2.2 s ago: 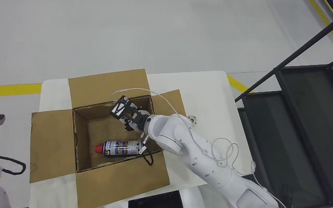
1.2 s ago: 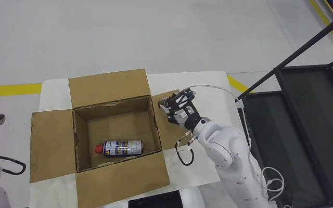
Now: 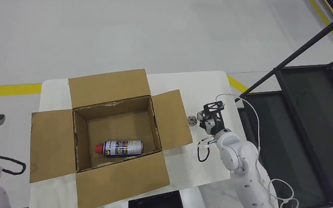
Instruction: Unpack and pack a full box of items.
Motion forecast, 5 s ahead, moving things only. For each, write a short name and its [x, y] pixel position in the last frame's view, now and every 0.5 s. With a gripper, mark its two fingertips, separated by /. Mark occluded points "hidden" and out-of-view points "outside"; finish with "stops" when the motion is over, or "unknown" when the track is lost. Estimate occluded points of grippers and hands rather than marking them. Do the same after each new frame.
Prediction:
robot's right gripper: [197, 114]/[205, 112] [201, 117]/[210, 115] [200, 115]/[208, 114] [197, 115]/[205, 114] [196, 116]/[204, 115] [194, 117]/[202, 116] [193, 118]/[204, 117] [194, 119]/[210, 117] [197, 114]/[215, 113] [203, 107]/[218, 105] [158, 107]/[172, 93]

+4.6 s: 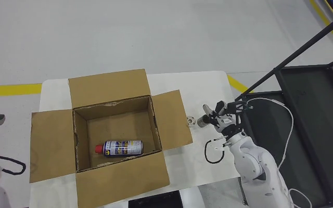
robot's right gripper: [201, 106]/[215, 103] [143, 111]/[159, 93] [110, 124]/[124, 96] [110, 132]/[123, 98] [113, 139]/[126, 99] [113, 139]/[126, 100] [126, 143]/[134, 106] [130, 145]/[135, 113] [133, 153]/[137, 121] [128, 161]/[132, 129] [127, 165]/[130, 132]

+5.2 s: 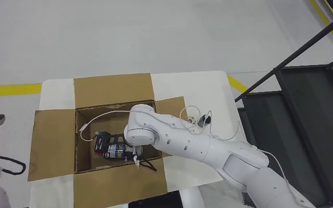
spray can with red cap: [120, 151] [120, 150] [120, 149] [121, 149] [121, 150] [121, 152] [121, 151] [123, 137] [127, 137] [125, 140] [122, 139]
robot's right gripper: [126, 166]/[130, 133] [126, 167]/[131, 135] [128, 161]/[134, 133] [131, 153]/[139, 126] [122, 163]/[127, 132] [127, 168]/[131, 136] [132, 160]/[135, 139] [133, 147]/[137, 132] [137, 148]/[141, 131] [132, 152]/[138, 126] [130, 152]/[135, 130]

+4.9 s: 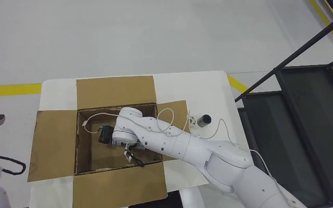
spray can with red cap: [123, 139] [121, 136] [112, 134] [101, 134] [112, 118] [148, 107] [182, 105] [201, 109] [202, 109] [202, 109] [219, 106]
robot's right gripper: [130, 152]/[136, 128] [128, 147]/[132, 132] [119, 147]/[123, 131] [109, 151]/[112, 132] [110, 139]/[114, 117] [136, 125]/[144, 104] [167, 118]/[177, 100] [186, 117]/[198, 102] [188, 117]/[200, 103] [188, 117]/[200, 103] [204, 111]/[217, 99]

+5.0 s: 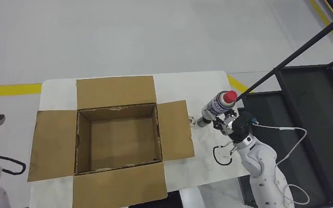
spray can with red cap: [219, 106] [235, 108] [236, 109] [235, 109] [232, 110] [226, 111] [224, 112] [223, 113] stops
robot's right gripper: [204, 111]/[217, 99] [223, 110]/[236, 103] [222, 111]/[234, 106] [222, 110]/[234, 105] [222, 110]/[234, 106] [214, 112]/[226, 107] [211, 114]/[222, 108] [210, 115]/[221, 109] [208, 116]/[221, 110] [205, 120]/[226, 110] [211, 117]/[232, 106]

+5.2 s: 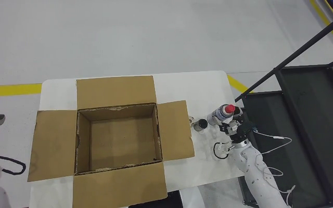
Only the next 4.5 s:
spray can with red cap: [221, 114] [221, 114] [221, 114] [221, 114] [221, 114] [221, 114] [222, 113] [223, 111] [223, 110] [225, 109]
robot's right gripper: [212, 117]/[234, 105] [213, 120]/[236, 106] [213, 120]/[236, 106] [214, 124]/[237, 113] [210, 120]/[232, 112] [210, 116]/[230, 110] [209, 115]/[229, 108] [209, 111]/[223, 107] [210, 111]/[219, 107] [213, 109]/[223, 106]

